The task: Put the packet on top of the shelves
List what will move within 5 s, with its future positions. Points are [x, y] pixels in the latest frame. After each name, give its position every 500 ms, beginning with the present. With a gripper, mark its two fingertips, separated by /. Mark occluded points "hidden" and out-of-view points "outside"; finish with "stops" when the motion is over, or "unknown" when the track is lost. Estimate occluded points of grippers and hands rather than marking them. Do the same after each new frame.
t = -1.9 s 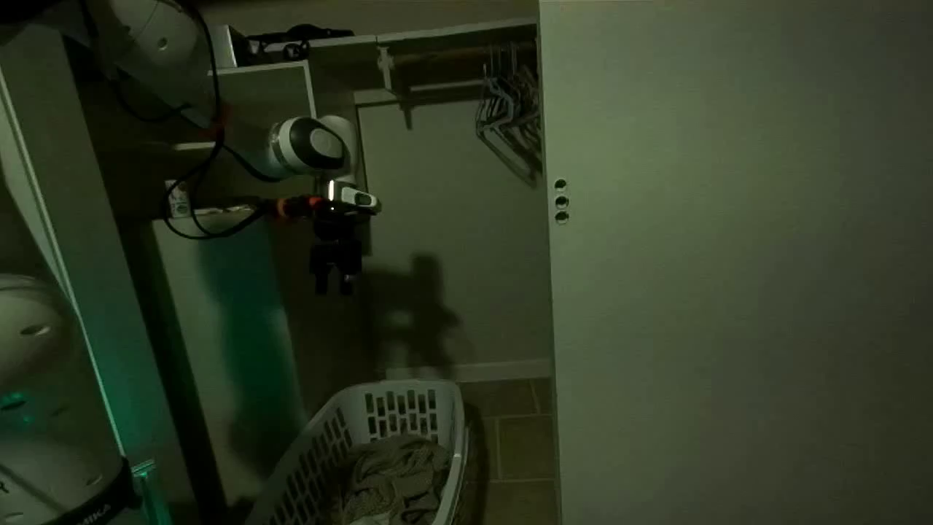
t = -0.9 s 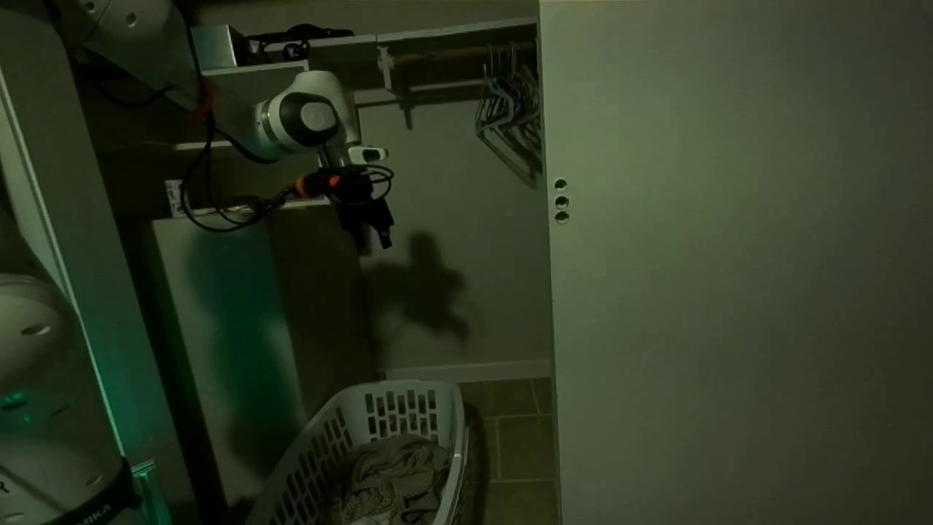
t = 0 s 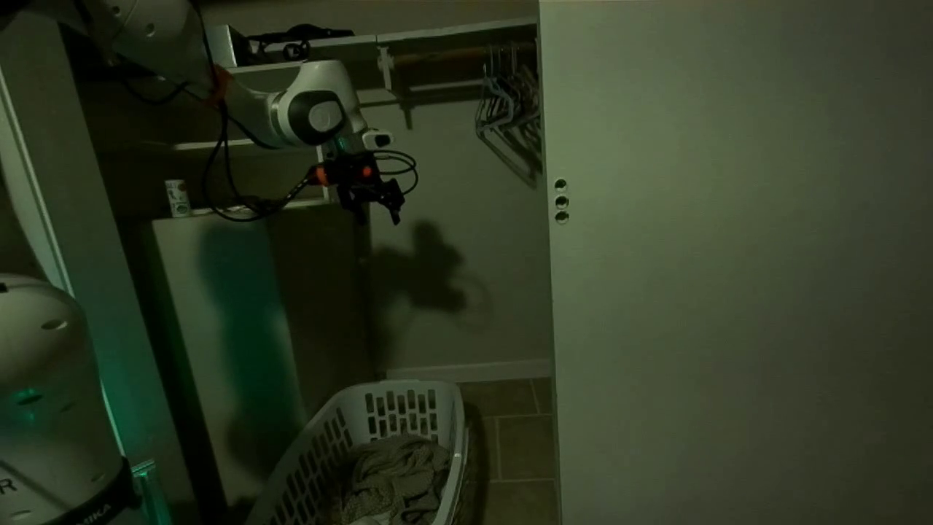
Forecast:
gripper: [396, 222]/[365, 223] [396, 222]/[365, 223] [396, 222]/[365, 223] [396, 222]/[365, 223] [396, 222]/[365, 223] [383, 235]/[354, 234] [338, 257]/[314, 248] [337, 256]/[313, 247] [317, 263]/[297, 246] [323, 273]/[303, 254] [324, 272]/[304, 253]

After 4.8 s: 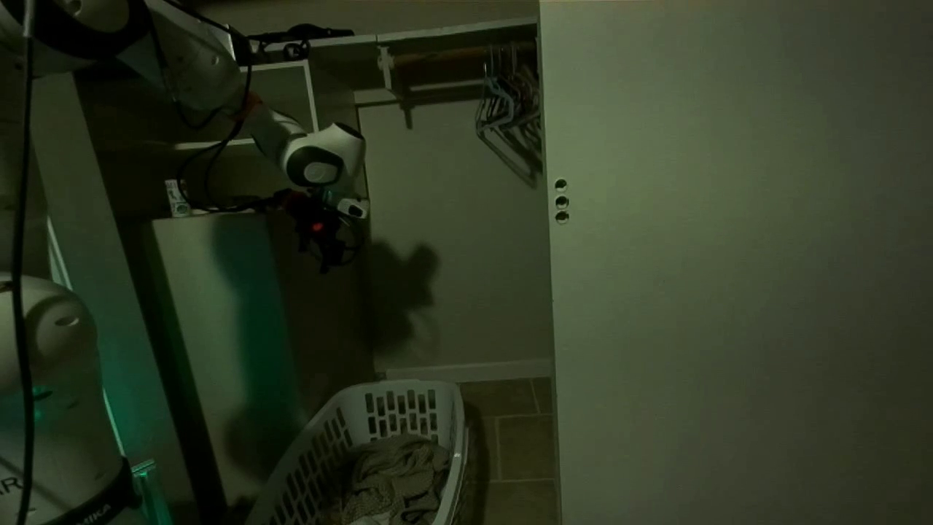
gripper: [324, 272]/[304, 253] [324, 272]/[304, 253] [324, 272]/[304, 253] [324, 272]/[304, 253] [324, 272]/[304, 253] [327, 262]/[303, 244] [332, 244]/[304, 228] [343, 226]/[312, 214] [355, 212]/[324, 204] stops

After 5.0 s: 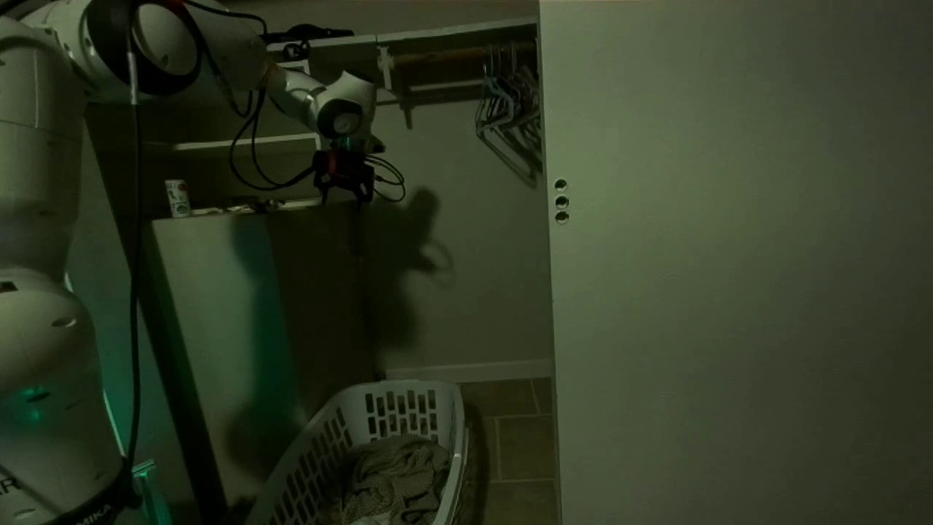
gripper: [357, 211]/[326, 203] [334, 210]/[303, 197] [322, 222]/[295, 206] [323, 219]/[295, 201] [311, 213]/[281, 193] [297, 215]/[272, 197] [284, 211]/[274, 204] [281, 204]/[279, 202] [281, 198]/[278, 196] [299, 212]/[281, 197] [299, 217]/[272, 191]

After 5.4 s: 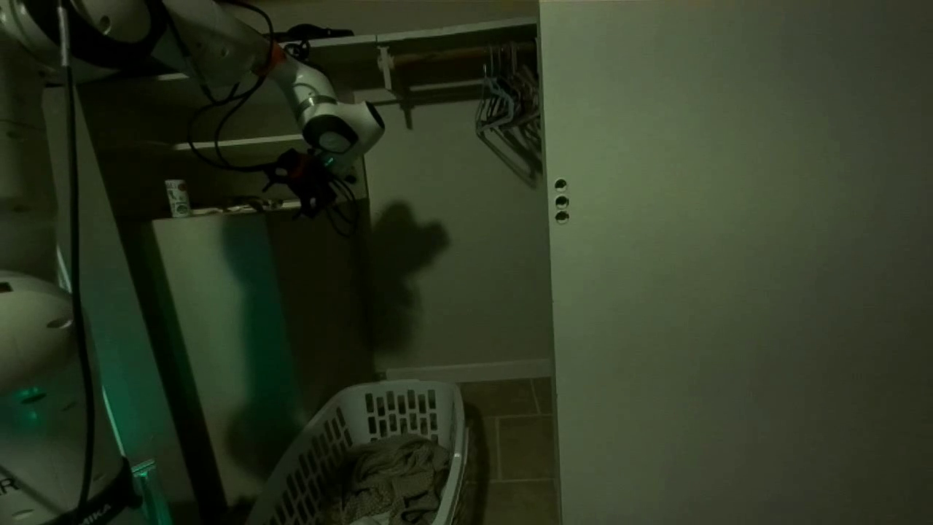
small dark packet: [261, 204] [261, 204] [264, 202] [268, 193] [276, 192] [286, 201] stops
gripper: [292, 219]/[266, 194] [283, 216]/[270, 203] [277, 208]/[276, 207] [278, 192]/[276, 190] [280, 170]/[277, 168] [285, 155]/[279, 151] [304, 171]/[280, 162] [306, 185]/[275, 173] [308, 200]/[278, 187] [304, 204]/[277, 190] [301, 209]/[274, 191]

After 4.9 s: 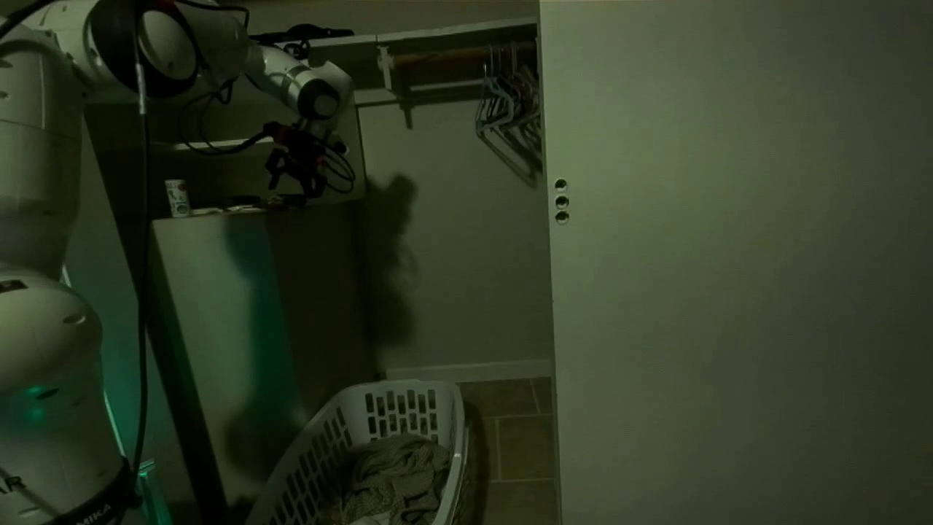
small dark packet: [286, 201] [286, 201] [287, 200] [287, 179] [287, 158] [286, 144] [280, 131] [265, 94] [249, 63] [241, 54] [248, 54]
gripper: [301, 208]/[274, 191] [295, 215]/[276, 202] [291, 203]/[286, 199] [296, 177]/[294, 175] [293, 142]/[290, 140] [293, 143]/[290, 142] [285, 123]/[281, 122] [274, 85]/[270, 83] [259, 60]/[255, 58] [249, 48]/[245, 46] [262, 48]/[259, 46]

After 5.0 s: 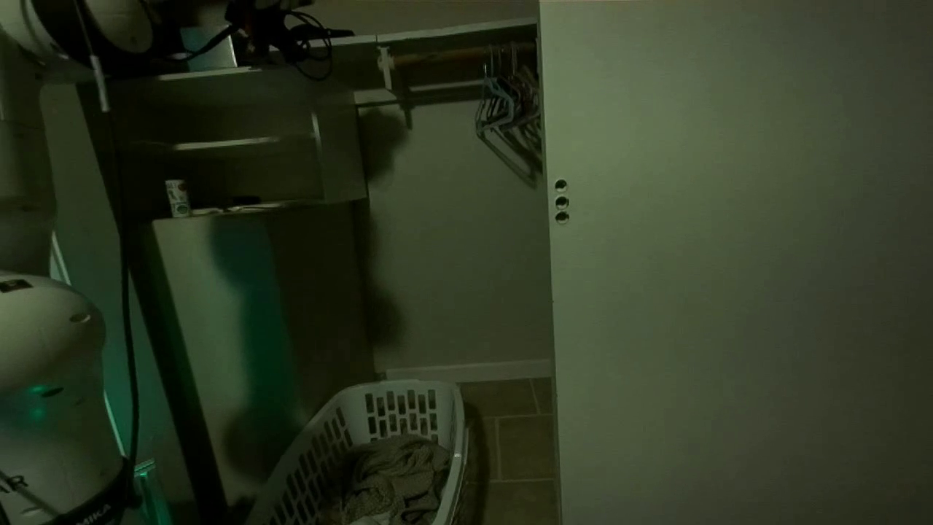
gripper: [262, 48]/[259, 46] [266, 54]/[262, 52] [273, 52]/[270, 50] [277, 57]/[274, 55] [278, 58]/[273, 56] [287, 63]/[266, 54] [289, 58]/[255, 44] [283, 49]/[248, 35] [283, 50]/[248, 38] [282, 49]/[247, 42] [276, 38]/[241, 34]

